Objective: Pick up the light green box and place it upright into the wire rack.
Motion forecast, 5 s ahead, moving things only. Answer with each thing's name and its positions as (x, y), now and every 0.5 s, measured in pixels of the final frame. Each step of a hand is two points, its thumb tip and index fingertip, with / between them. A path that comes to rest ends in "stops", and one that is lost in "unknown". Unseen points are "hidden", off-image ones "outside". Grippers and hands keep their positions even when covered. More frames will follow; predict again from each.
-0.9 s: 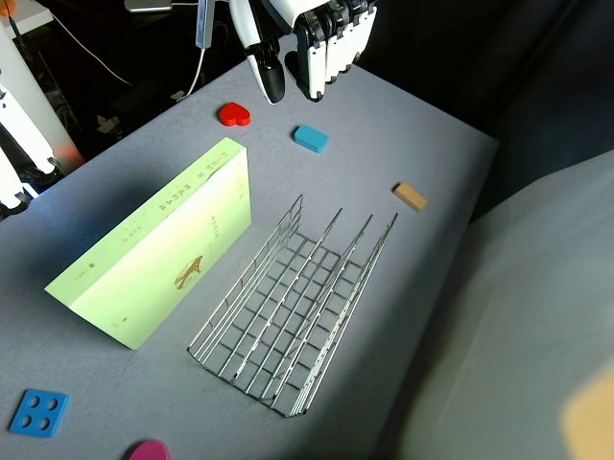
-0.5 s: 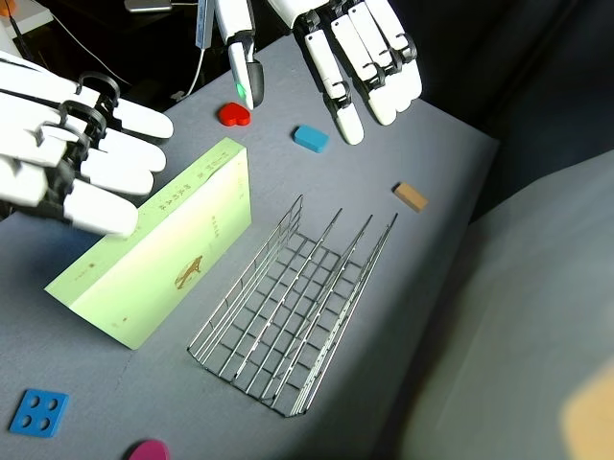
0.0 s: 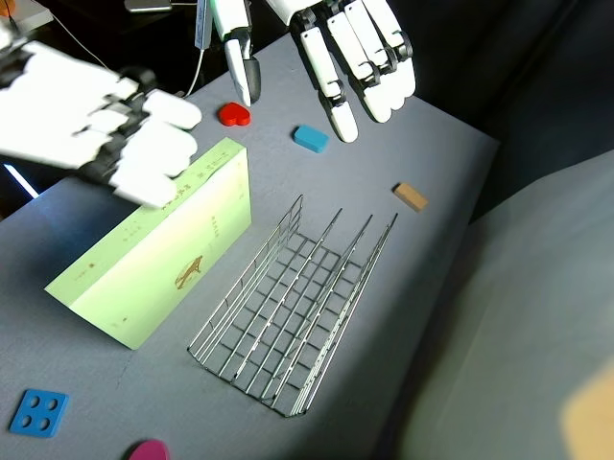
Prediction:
light green box: (161, 243) (161, 243) (161, 243) (161, 243) (161, 243) (157, 242) (139, 237) (155, 216) (209, 211) (242, 226) (255, 242)
left robot hand: (67, 153)/(200, 117) (109, 176)/(240, 180) (129, 191)/(253, 200) (146, 190)/(260, 203) (155, 192)/(249, 209) (156, 191)/(215, 200) (128, 186)/(199, 191) (133, 154)/(222, 157) (178, 147)/(280, 142) (214, 169)/(311, 163) (236, 192)/(322, 191)
right robot hand: (248, 104)/(349, 140) (272, 89)/(366, 118) (270, 86)/(363, 117) (270, 86)/(363, 117) (270, 86)/(363, 117) (272, 86)/(363, 117) (274, 86)/(363, 117) (275, 85)/(364, 117) stops

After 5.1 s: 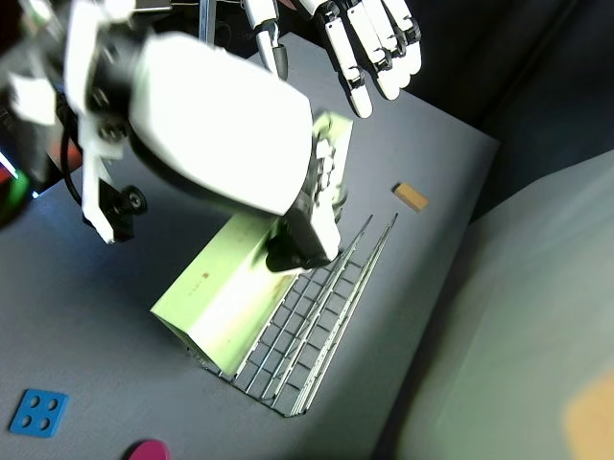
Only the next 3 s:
light green box: (257, 245) (258, 258) (260, 270) (258, 274) (264, 271) stops
left robot hand: (240, 196)/(324, 196) (249, 214)/(317, 212) (257, 231)/(310, 228) (258, 236)/(307, 232) (251, 236)/(325, 240) (230, 216)/(331, 215) (129, 209)/(242, 196)
right robot hand: (280, 84)/(365, 116) (277, 85)/(362, 117) (274, 86)/(360, 118) (269, 86)/(354, 118) (267, 86)/(352, 118) (259, 86)/(344, 119) (241, 89)/(324, 124)

